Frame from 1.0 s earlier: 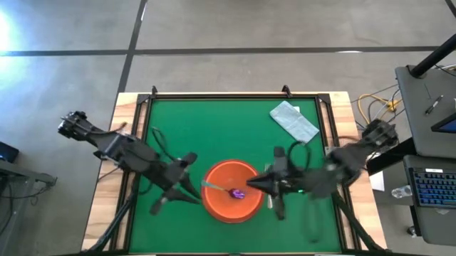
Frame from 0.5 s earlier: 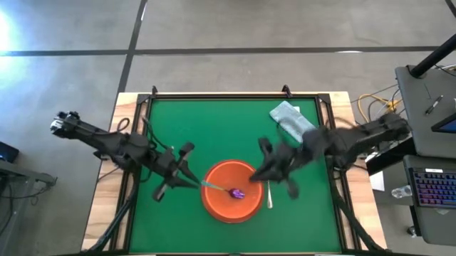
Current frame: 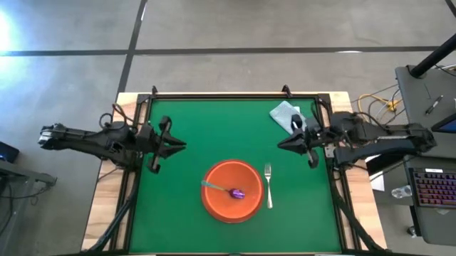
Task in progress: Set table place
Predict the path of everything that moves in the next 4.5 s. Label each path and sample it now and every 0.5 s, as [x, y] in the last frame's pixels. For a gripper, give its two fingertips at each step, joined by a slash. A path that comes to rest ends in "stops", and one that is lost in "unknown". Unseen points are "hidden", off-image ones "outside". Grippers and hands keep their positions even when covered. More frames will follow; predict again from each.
robot's right gripper: [278, 146]/[278, 145] [292, 149]/[292, 148] [291, 148]/[291, 147] [291, 157]/[290, 156] [293, 152]/[293, 152] [292, 149]/[292, 149] [289, 153]/[288, 152] stops

